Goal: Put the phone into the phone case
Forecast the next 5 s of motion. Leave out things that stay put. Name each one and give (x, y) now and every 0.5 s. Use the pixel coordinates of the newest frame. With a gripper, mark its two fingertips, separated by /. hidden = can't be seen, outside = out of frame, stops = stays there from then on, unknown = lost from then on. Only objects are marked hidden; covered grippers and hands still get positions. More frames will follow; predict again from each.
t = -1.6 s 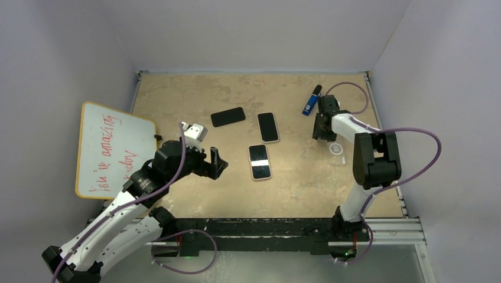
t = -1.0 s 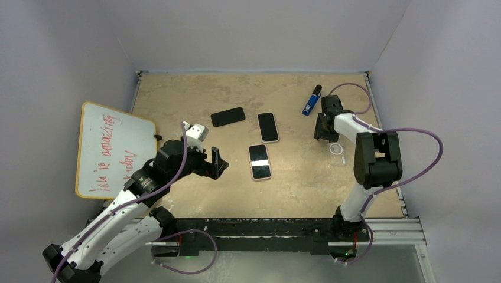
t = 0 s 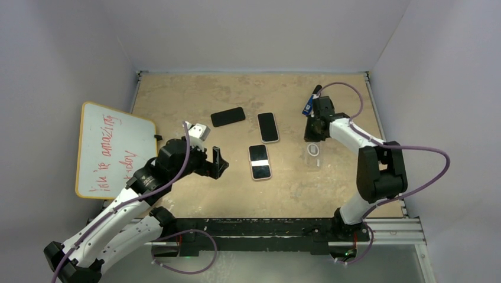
clear phone case: (313, 153) (274, 164) (236, 176) (241, 176) (248, 175) stops
phone in pink case: (260, 162) (260, 162) (260, 162) (264, 162) (268, 161) stops
robot's left gripper: (207, 155)/(228, 163) (200, 154)/(222, 161) (192, 151)/(215, 157) (192, 151)/(215, 156) (196, 153)/(219, 158) (191, 150)/(216, 152) (196, 134)/(220, 135) (209, 108)/(230, 106) (223, 99)/(241, 97) (234, 104)/(251, 103) (239, 127)/(257, 128)
robot's right gripper: (306, 140)/(306, 140) (256, 167)/(256, 167) (225, 164)/(225, 164) (233, 164)/(233, 164) (243, 166)/(243, 166) (239, 166)/(241, 166) (235, 161)/(248, 161) (245, 159)/(264, 158) (253, 160)/(273, 158) stops

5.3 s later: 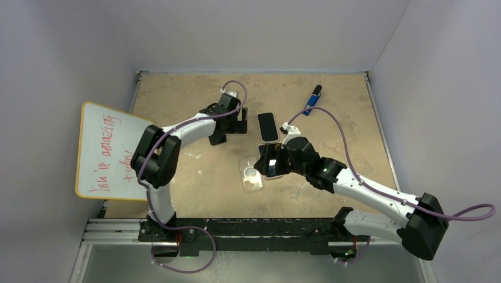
black phone: (215, 129) (214, 129) (214, 129) (214, 129) (214, 131) (216, 146) (221, 158) (226, 163) (227, 166) (234, 162) (249, 155)
robot's left gripper: (223, 130)/(244, 130) (203, 118)/(225, 116) (203, 121)/(224, 119) (206, 123)/(224, 122) (206, 127)/(222, 126) (210, 141)/(226, 140) (216, 155)/(230, 151) (220, 159)/(233, 154) (221, 161)/(234, 156) (220, 152)/(236, 147) (218, 146)/(233, 144)
robot's right gripper: (256, 165)/(274, 163) (254, 167)/(274, 166) (253, 166)/(272, 164) (253, 165)/(272, 163) (253, 163)/(271, 161) (247, 162)/(261, 163) (237, 160)/(246, 161) (232, 162)/(238, 163) (232, 163)/(232, 163) (233, 161)/(233, 161) (253, 154)/(253, 154)

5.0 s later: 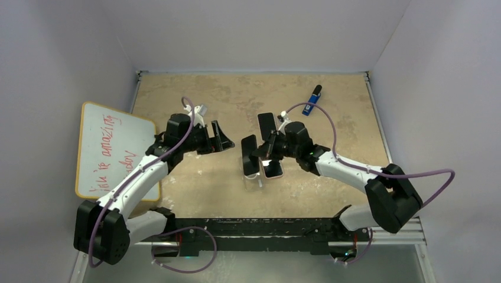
black phone: (250, 155) (253, 167) (251, 170) (251, 171) (252, 172) (254, 173) (254, 173) (253, 173) (251, 173) (247, 174) (244, 175)
robot's left gripper: (218, 147)/(233, 144) (228, 163)/(240, 161) (234, 169)/(243, 167) (238, 170)/(244, 169) (237, 171)/(242, 170) (238, 171)/(242, 170) (239, 170)/(244, 169) (240, 170)/(244, 169) (239, 170)/(243, 169) (236, 170)/(240, 169) (234, 173)/(237, 172)
robot's right gripper: (254, 154)/(254, 154) (258, 168)/(258, 168) (256, 168)/(256, 168) (254, 169)/(254, 169) (258, 170)/(262, 170) (259, 169)/(265, 170) (252, 170)/(262, 170) (248, 169)/(261, 170) (248, 167)/(257, 169) (246, 169)/(253, 172) (246, 167)/(251, 171)

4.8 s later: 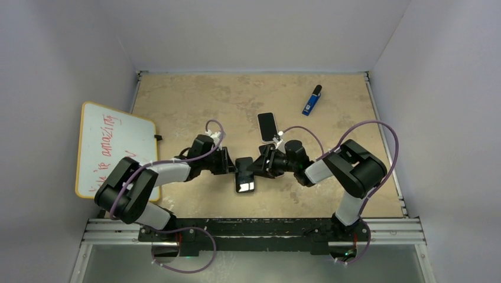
black phone: (244, 175) (243, 175) (243, 173) (244, 173) (244, 173) (244, 174) (244, 175) (243, 176) (244, 176) (245, 165) (245, 157)
clear phone case: (244, 176) (243, 176) (243, 173) (244, 173) (244, 174) (244, 175) (244, 176) (243, 176) (244, 177) (245, 165) (245, 157)
robot's left gripper: (235, 171)/(238, 170) (234, 175)/(237, 174) (234, 175)/(236, 175) (234, 177)/(236, 177) (234, 178)/(237, 177) (234, 178)/(236, 178) (235, 178)/(237, 178) (235, 178)/(237, 177) (234, 178)/(238, 177) (230, 163)/(241, 162) (236, 157)/(242, 157)
robot's right gripper: (246, 168)/(252, 172) (246, 166)/(251, 170) (244, 163)/(249, 166) (240, 161)/(246, 164) (241, 168)/(247, 171) (240, 168)/(245, 171) (241, 170)/(245, 172) (244, 172)/(245, 172) (246, 172)/(247, 172) (249, 159)/(250, 159) (249, 150)/(249, 151)

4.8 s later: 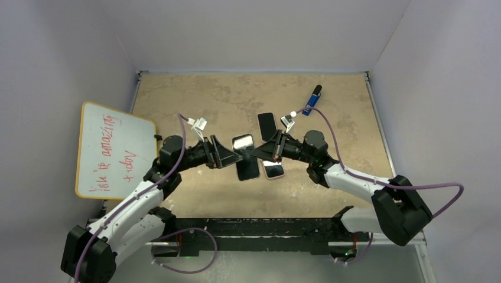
black phone: (246, 157) (245, 156) (244, 155) (243, 154) (243, 155) (244, 161) (244, 167) (244, 165) (247, 154) (247, 156) (242, 160)
clear phone case: (246, 157) (245, 156) (244, 155) (243, 154) (243, 155) (244, 161) (244, 167) (244, 165) (247, 154) (247, 156) (242, 160)
robot's left gripper: (234, 156)/(242, 156) (240, 156)/(242, 156) (241, 157)/(241, 157) (241, 154)/(241, 154) (240, 156)/(240, 156) (241, 163)/(241, 163) (241, 168)/(242, 169) (241, 167)/(242, 169) (240, 172)/(240, 172) (229, 164)/(239, 168) (211, 149)/(228, 155)
robot's right gripper: (250, 152)/(250, 153) (248, 150)/(248, 151) (250, 159)/(252, 161) (248, 168)/(250, 169) (249, 170)/(249, 170) (247, 163)/(250, 164) (244, 151)/(246, 151) (245, 148)/(245, 148) (251, 137)/(251, 138) (252, 141)/(252, 141) (244, 149)/(245, 149)

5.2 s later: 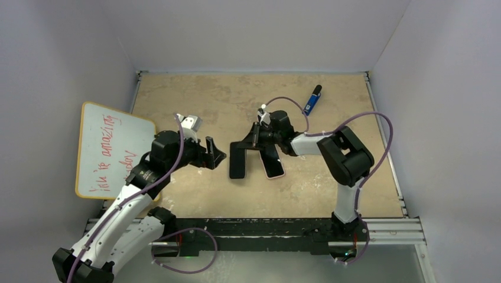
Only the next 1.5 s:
robot's right gripper: (239, 146)/(239, 146) (232, 141)/(236, 143) (236, 134)/(252, 135) (260, 137)/(278, 135)

